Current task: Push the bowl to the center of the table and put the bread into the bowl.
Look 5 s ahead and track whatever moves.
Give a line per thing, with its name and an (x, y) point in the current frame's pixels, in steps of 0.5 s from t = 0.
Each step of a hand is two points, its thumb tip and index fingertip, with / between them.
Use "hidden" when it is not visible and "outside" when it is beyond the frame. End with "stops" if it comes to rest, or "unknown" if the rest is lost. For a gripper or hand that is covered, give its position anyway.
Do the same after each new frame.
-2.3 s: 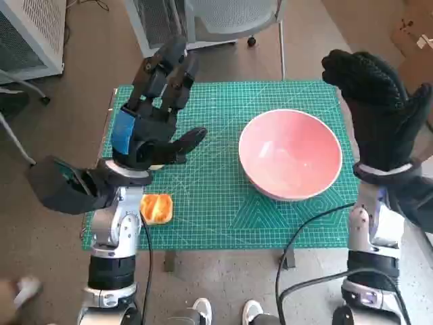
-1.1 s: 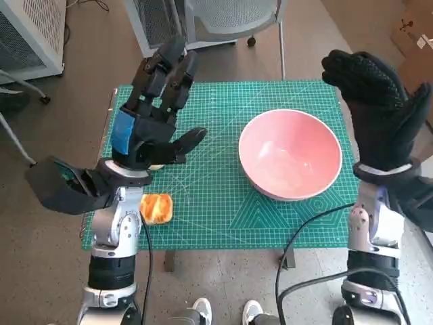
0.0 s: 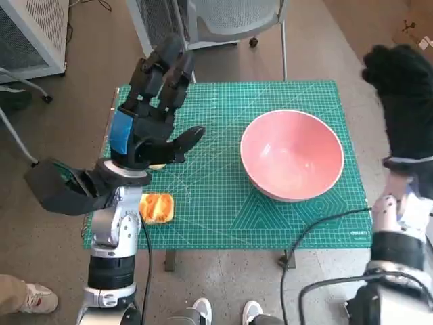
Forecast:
pink bowl: (290, 154) (290, 154) (290, 154) (282, 156) (260, 162) (242, 166) (237, 167) stops
hand on the left: (203, 129)/(178, 36) (201, 128)/(176, 35) (198, 127)/(170, 33) (192, 127)/(162, 34) (185, 130)/(153, 38) (180, 134)/(146, 44) (176, 137)/(139, 49) (174, 137)/(136, 50) (172, 157)/(155, 69) (147, 209)/(156, 129) (137, 221)/(158, 163)
hand on the right: (432, 83)/(378, 49) (432, 96)/(393, 76) (413, 113)/(373, 109) (372, 125)/(339, 124) (339, 120)/(309, 121) (317, 107)/(287, 110) (328, 88)/(293, 88) (398, 58)/(329, 37) (430, 78)/(347, 37) (432, 81)/(347, 38) (424, 77)/(334, 43)

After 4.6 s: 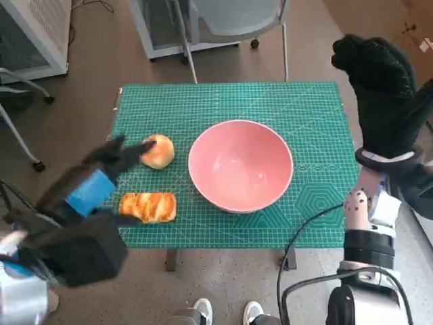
long striped bread: (145, 209) (145, 209) (145, 209) (145, 209) (147, 195) (155, 204) (181, 167) (209, 138) (250, 147) (246, 161) (230, 177)
hand on the left: (141, 221)/(155, 142) (138, 223)/(158, 165) (140, 226)/(158, 173) (142, 224)/(155, 179) (143, 214)/(154, 175) (148, 222)/(164, 188) (170, 187)/(193, 146) (196, 161)/(225, 116) (236, 165)/(265, 128) (242, 168)/(273, 124) (241, 170)/(272, 116)
hand on the right: (432, 81)/(347, 38) (425, 77)/(335, 43) (428, 78)/(337, 44) (429, 79)/(337, 44) (428, 82)/(336, 47) (432, 80)/(339, 45) (426, 83)/(335, 49) (423, 87)/(333, 53) (430, 92)/(338, 55) (432, 95)/(342, 56) (432, 96)/(346, 57)

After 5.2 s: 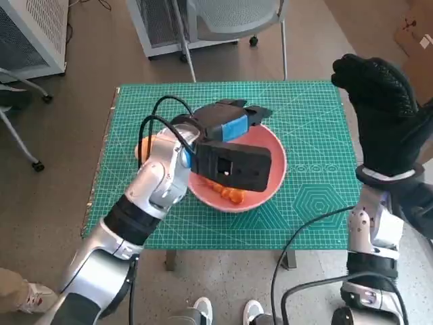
long striped bread: (223, 183) (230, 170) (235, 167) stops
round bread bun: (154, 152) hidden (154, 152) (154, 152) (154, 152) (154, 152) hidden hidden hidden (171, 118) (202, 125)
hand on the left: (240, 171)/(271, 112) (223, 154)/(263, 94) (173, 142)/(197, 63) (149, 152)/(162, 72) (147, 162)/(167, 96) (152, 167)/(171, 112) (155, 171)/(168, 126) (156, 174)/(167, 136) (157, 159)/(169, 126) (166, 136)/(182, 100) (191, 142)/(215, 105)

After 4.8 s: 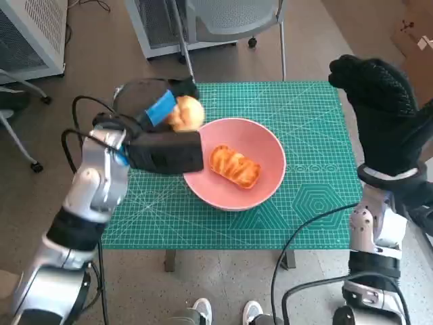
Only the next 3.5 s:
round bread bun: (185, 115) (227, 141) (248, 156) (242, 165) (238, 184) (217, 178) (214, 173) (214, 173)
hand on the left: (177, 134)/(196, 95) (212, 154)/(243, 121) (230, 167)/(268, 135) (223, 170)/(263, 129) (220, 172)/(259, 115) (219, 150)/(228, 65) (182, 110)/(156, 3) (168, 114)/(138, 11)
hand on the right: (432, 96)/(344, 58) (432, 98)/(341, 61) (432, 101)/(342, 62) (432, 104)/(345, 62) (432, 102)/(343, 61) (432, 94)/(345, 52) (432, 69)/(345, 26) (430, 61)/(336, 26)

